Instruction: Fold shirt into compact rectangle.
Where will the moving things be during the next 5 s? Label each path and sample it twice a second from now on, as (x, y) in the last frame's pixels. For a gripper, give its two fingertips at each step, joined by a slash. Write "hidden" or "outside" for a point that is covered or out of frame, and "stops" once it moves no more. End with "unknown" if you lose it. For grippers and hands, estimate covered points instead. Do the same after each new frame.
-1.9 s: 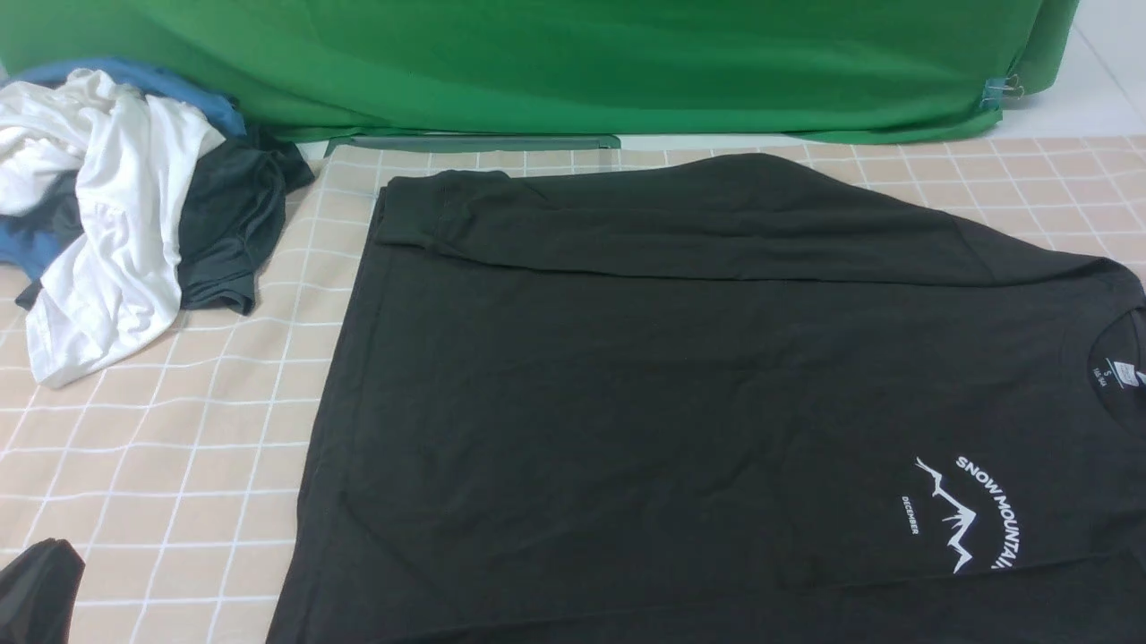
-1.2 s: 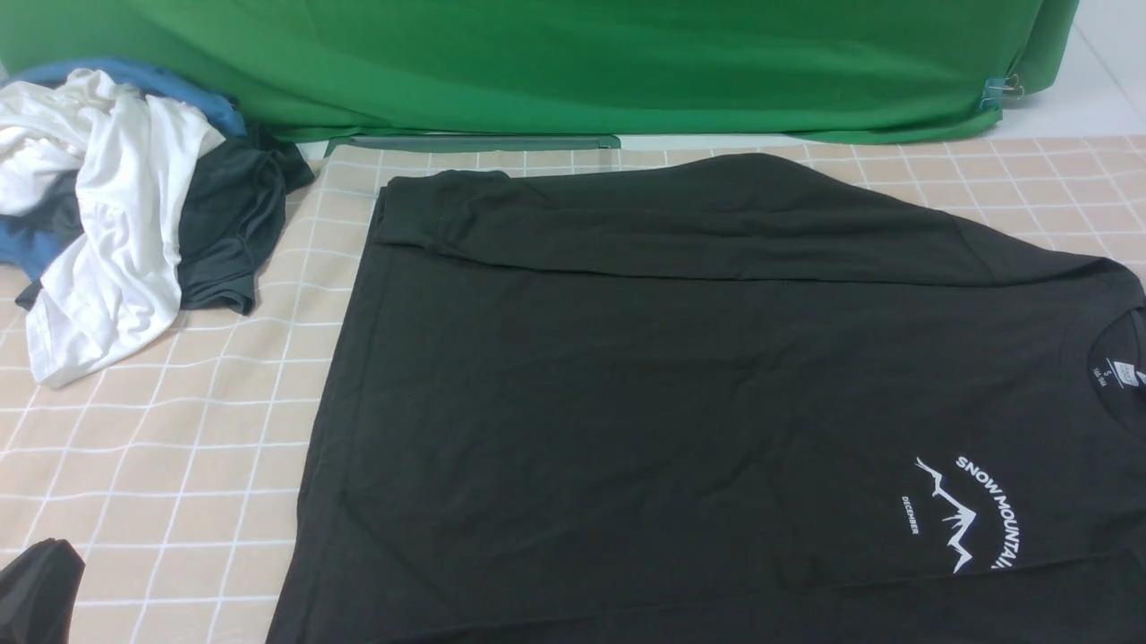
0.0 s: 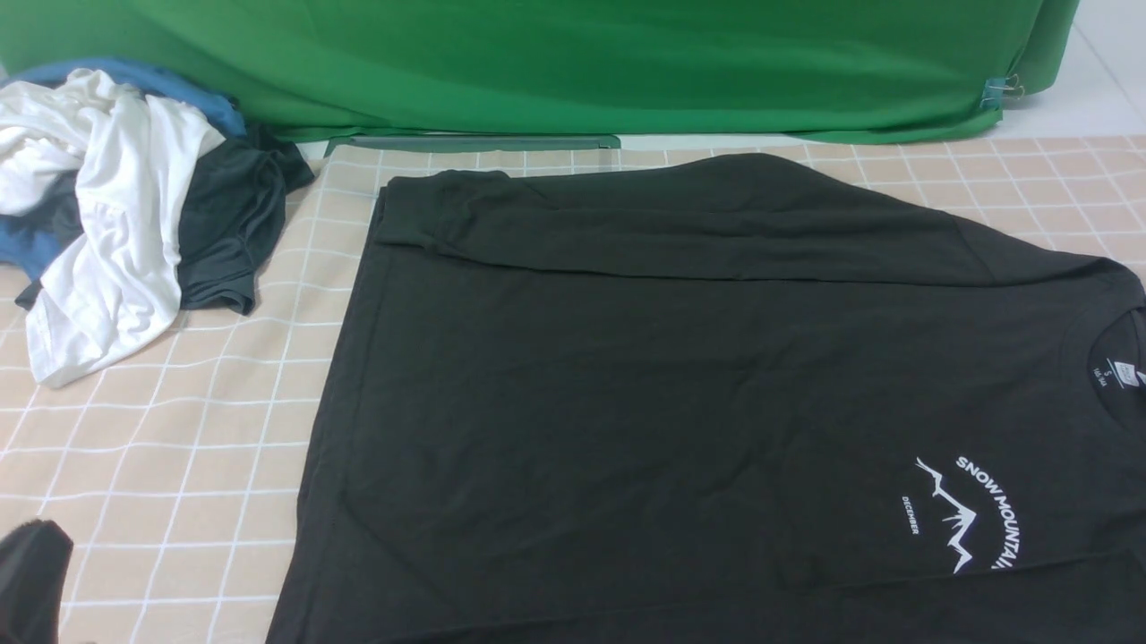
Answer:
robot's left gripper: (28, 543)/(32, 543) outside outside (252, 423)/(255, 422) outside outside outside outside outside (368, 571)/(371, 572) (406, 333)/(409, 334)

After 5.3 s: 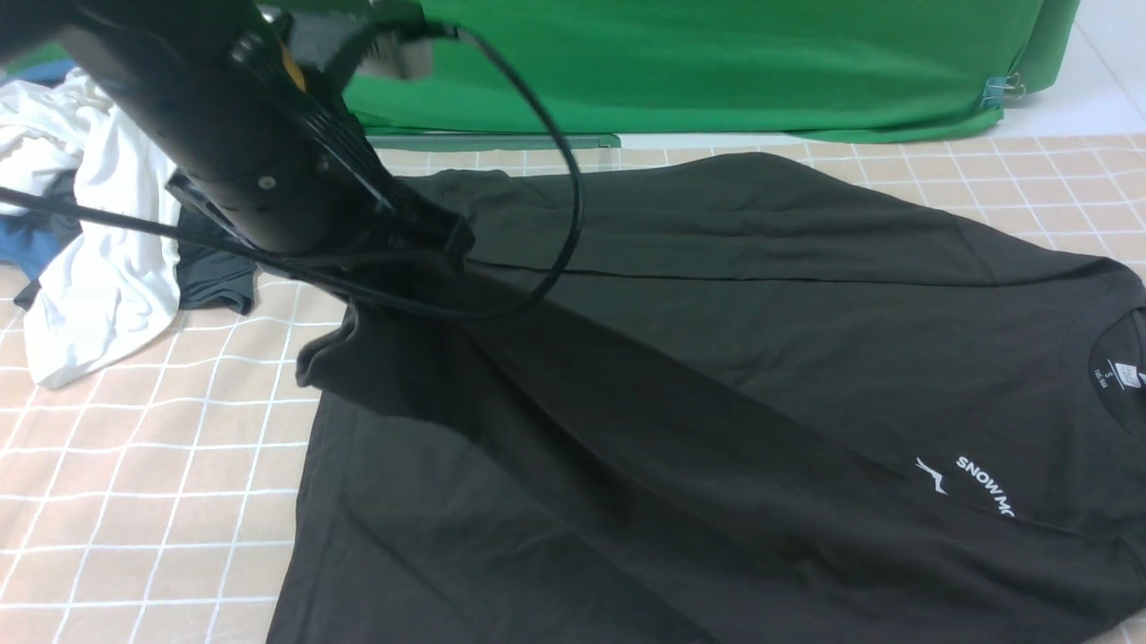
robot's left gripper: (382, 290)/(386, 291) (375, 230)/(378, 230) (407, 241)/(410, 241) (354, 236)/(401, 246) (322, 148)/(393, 142) (363, 203)/(415, 170) (375, 238)/(422, 207) (381, 229)/(416, 206) (389, 203)/(390, 202) (364, 113)/(366, 112) (369, 201)/(395, 187)
robot's right gripper: outside outside outside outside outside (1078, 379)/(1086, 377) (1078, 371)/(1086, 368) stops

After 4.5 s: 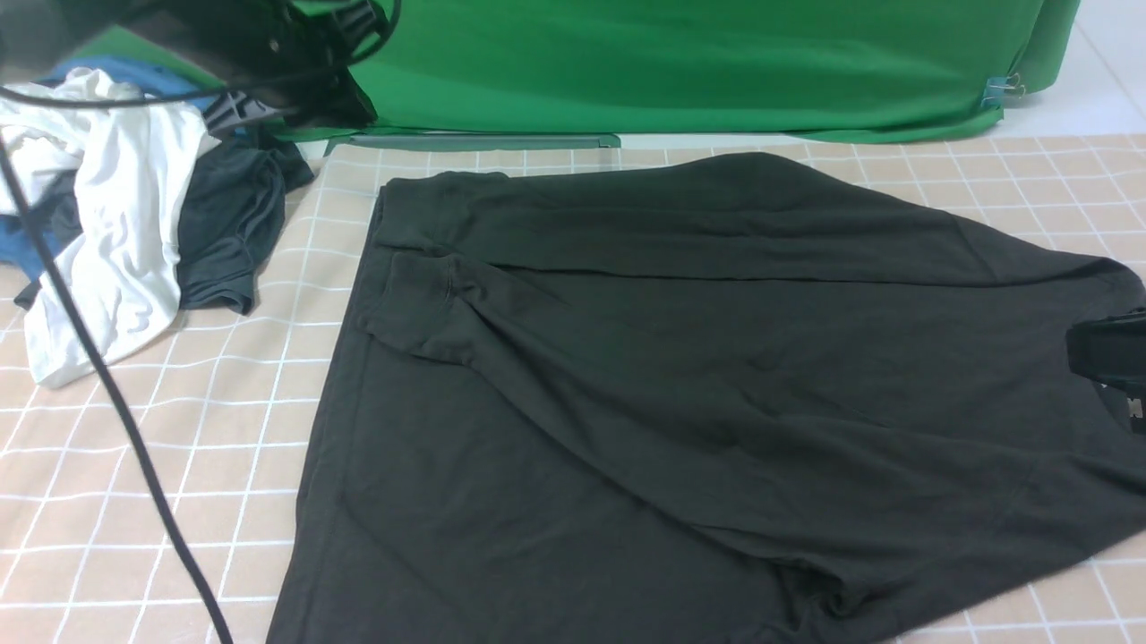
robot's left gripper: (363, 109)/(364, 108) (368, 207)/(398, 191) (359, 230)/(409, 208) (369, 226)/(417, 217) (379, 222)/(412, 219) (378, 211)/(410, 211) (387, 222)/(419, 223) (403, 225)/(407, 225) (399, 184)/(401, 184) (405, 165)/(407, 165) (371, 142)/(373, 141)
robot's right gripper: (1079, 364)/(1087, 362) (1079, 364)/(1087, 362) (1079, 364)/(1087, 362) (1078, 364)/(1087, 362) (1078, 365)/(1088, 362) (1078, 365)/(1088, 362) (1077, 365)/(1089, 361) (1077, 365)/(1089, 361) (1077, 363)/(1089, 360) (1078, 356)/(1091, 352) (1081, 340)/(1095, 337)

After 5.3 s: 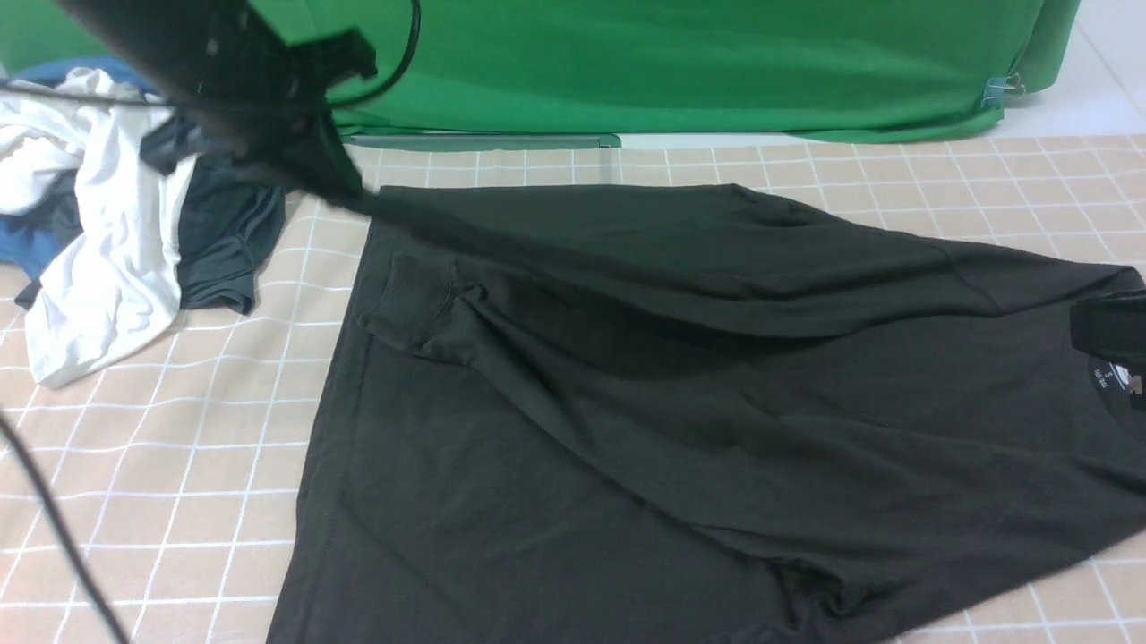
robot's left gripper: (339, 191)/(342, 191) (304, 428)/(307, 427) (304, 504)/(307, 503) (292, 528)/(323, 516) (215, 379)/(303, 350) (165, 511)/(252, 475) (194, 546)/(275, 506) (169, 446)/(260, 407) (186, 578)/(275, 536) (227, 599)/(317, 568) outside
robot's right gripper: (1081, 340)/(1095, 336) (1079, 347)/(1093, 344) (1079, 347)/(1093, 344) (1079, 349)/(1093, 345) (1079, 354)/(1092, 349) (958, 550)/(966, 541) (947, 578)/(996, 526) (953, 584)/(1024, 529) (1038, 575)/(1125, 527) (1093, 578)/outside (1076, 607)/outside

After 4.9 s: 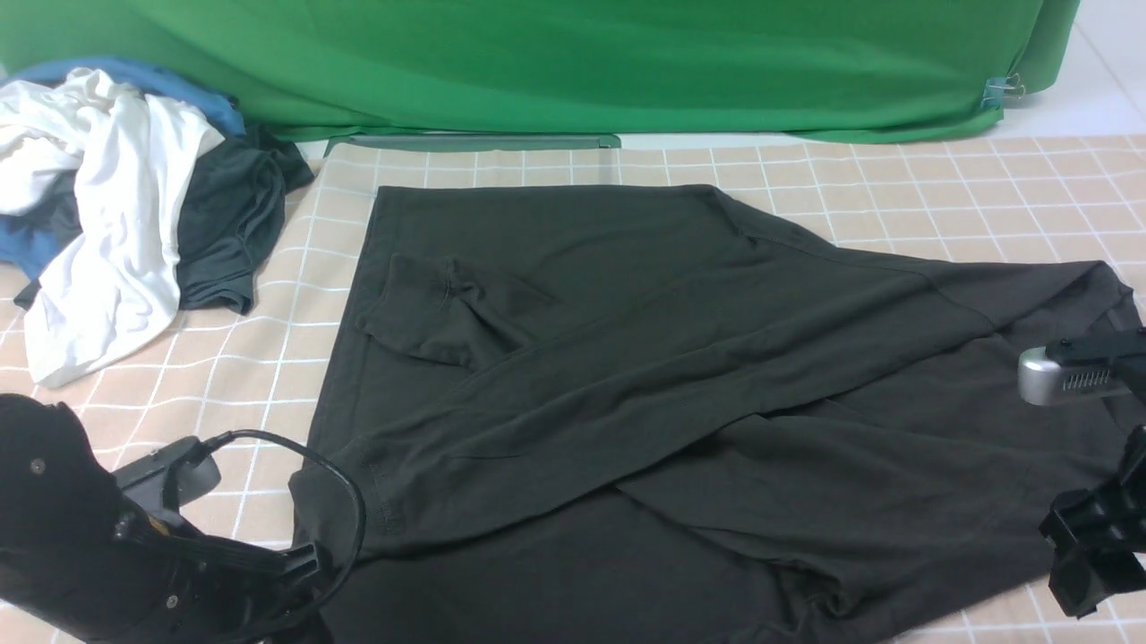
dark long-sleeve shirt: (700, 428) (700, 428) (700, 428) (700, 428) (700, 428) (700, 428) (700, 428) (709, 422) (720, 415) (732, 409) (743, 402)
robot's left gripper: outside outside outside outside outside outside outside outside outside (265, 636)/(269, 636) (353, 342)/(356, 341)
robot's right gripper: (1078, 610)/outside (1071, 600)/outside (1071, 598)/outside outside outside outside outside outside outside outside outside

